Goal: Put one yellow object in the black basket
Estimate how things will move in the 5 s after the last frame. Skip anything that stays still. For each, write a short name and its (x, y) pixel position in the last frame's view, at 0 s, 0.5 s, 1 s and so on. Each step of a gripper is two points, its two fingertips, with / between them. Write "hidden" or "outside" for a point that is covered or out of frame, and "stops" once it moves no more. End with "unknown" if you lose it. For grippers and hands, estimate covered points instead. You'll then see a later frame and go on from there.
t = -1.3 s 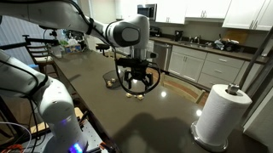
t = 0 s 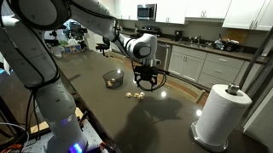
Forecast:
small yellow object: (140, 97) (140, 97) (140, 97) (140, 97) (140, 97) (140, 97) (140, 97) (141, 97) (139, 95) (135, 90) (129, 83)
gripper: (151, 90)/(139, 87) (151, 91)/(139, 89) (151, 92)/(140, 91) (146, 93)/(135, 93) (144, 95)/(133, 95) (145, 97)/(134, 97) (144, 98)/(137, 98) (143, 99)/(140, 99) (142, 99)/(139, 99) (136, 93)/(133, 93) (130, 85)/(128, 85)

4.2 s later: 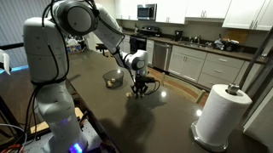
small yellow object: (139, 94) (132, 87) (127, 81) (121, 77) (117, 74) (114, 72) (112, 70) (110, 69) (110, 67) (111, 70) (113, 79)
gripper: (140, 97)/(137, 98) (134, 89)/(131, 90) (128, 82)/(126, 83) (123, 78)/(121, 79) (119, 76)/(117, 77) (116, 73)/(113, 74) (113, 71)/(111, 72) (110, 71)/(108, 71) (111, 69)/(109, 70) (112, 68)/(110, 68) (115, 67)/(108, 68)

